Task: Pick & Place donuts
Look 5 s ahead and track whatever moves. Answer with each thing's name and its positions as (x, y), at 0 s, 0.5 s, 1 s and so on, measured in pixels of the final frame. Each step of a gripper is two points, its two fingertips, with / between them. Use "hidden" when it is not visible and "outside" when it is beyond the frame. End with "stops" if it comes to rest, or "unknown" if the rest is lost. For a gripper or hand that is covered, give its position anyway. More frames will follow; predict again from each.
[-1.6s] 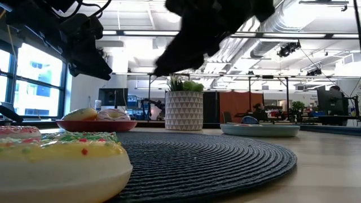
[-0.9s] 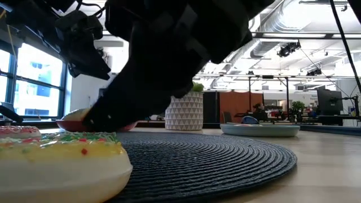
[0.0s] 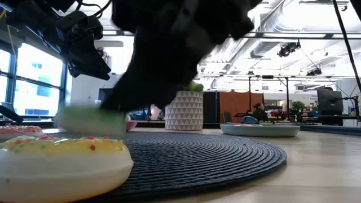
green sprinkled donut: (91, 122) (175, 117) (229, 119) (229, 116) (230, 106) (231, 120) (232, 127) stops
pink sprinkled donut: (15, 138) (15, 138) (15, 138) (15, 138) (15, 138) (15, 138) (15, 138) (15, 138) (15, 138) (30, 130) (49, 120)
yellow sprinkled donut: (58, 170) (58, 170) (58, 170) (58, 170) (58, 170) (58, 170) (58, 170) (58, 170) (58, 170) (71, 169) (88, 168)
dark round woven placemat: (131, 163) (131, 163) (131, 163) (131, 163) (131, 163) (131, 163) (131, 163) (131, 163) (131, 163) (137, 163) (145, 163)
robot's left gripper: (110, 77)/(110, 72) (109, 78)/(110, 72) (109, 78)/(110, 72) (109, 77)/(110, 72) (110, 77)/(110, 71) (110, 78)/(111, 72) (108, 77)/(109, 70) (100, 79)/(98, 69) (74, 82)/(55, 67) (37, 133)/(11, 125) (48, 139)/(39, 137)
robot's right gripper: (100, 115)/(100, 116) (212, 90)/(211, 90) (234, 117)/(234, 117) (227, 116)/(227, 116) (231, 102)/(231, 102) (232, 121)/(232, 121) (233, 127)/(234, 126) (228, 110)/(229, 107) (201, 75)/(200, 78) (190, 48)/(187, 56) (190, 49)/(186, 56)

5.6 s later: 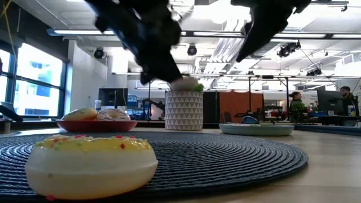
pink sprinkled donut: (184, 85) (225, 61) (228, 59) (228, 56) (228, 55) (245, 73) (263, 91) (271, 117) (260, 124) (257, 127) (257, 128)
robot's left gripper: (182, 85)/(182, 85) (222, 67)/(222, 67) (225, 64)/(226, 63) (225, 61)/(226, 60) (225, 60)/(226, 59) (224, 62)/(225, 59) (221, 76)/(225, 68) (222, 62)/(222, 51) (180, 43)/(179, 35) (156, 40)/(155, 33) (130, 48)/(129, 45)
robot's right gripper: (242, 57)/(238, 62) (243, 62)/(232, 54) (236, 54)/(229, 49) (236, 54)/(230, 50) (239, 59)/(227, 52) (228, 56)/(227, 55) (258, 78)/(257, 77) (271, 123)/(271, 123) (258, 125)/(257, 124) (257, 125)/(254, 119) (217, 73)/(211, 75)

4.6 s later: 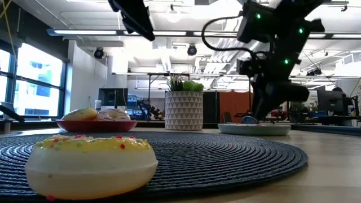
yellow sprinkled donut: (91, 167) (91, 167) (100, 167) (110, 167) (145, 149) (216, 103) (263, 91) (270, 118) (268, 123) (266, 126) (266, 126)
robot's left gripper: (153, 40)/(152, 34) (119, 49)/(118, 47) (114, 40)/(113, 36) (112, 46)/(111, 42) (112, 46)/(112, 41) (112, 46)/(112, 41) (111, 46)/(111, 41) (112, 46)/(113, 41) (112, 47)/(112, 42) (94, 27)/(94, 20) outside
robot's right gripper: (257, 121)/(253, 115) (205, 38)/(197, 47) (145, 27)/(136, 53) (96, 126)/(95, 137) (128, 167)/(120, 168) (182, 71)/(182, 71) (269, 89)/(269, 89) (271, 124)/(271, 123) (266, 120)/(267, 118) (265, 92)/(267, 92) outside/(248, 6)

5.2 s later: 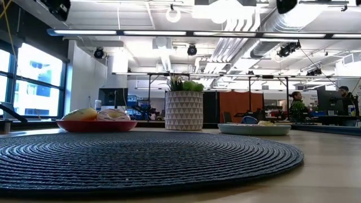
robot's left gripper: outside (81, 4)/outside (83, 23)/(74, 15) (83, 38)/(75, 31) (80, 51)/(71, 46) (80, 51)/(71, 46) (79, 51)/(70, 46) (79, 51)/(70, 46) (79, 51)/(70, 46) (88, 53)/(81, 48) (91, 46)/(85, 41)
robot's right gripper: outside outside (287, 12)/(277, 19) (286, 23)/(276, 29) (286, 26)/(276, 33) stops

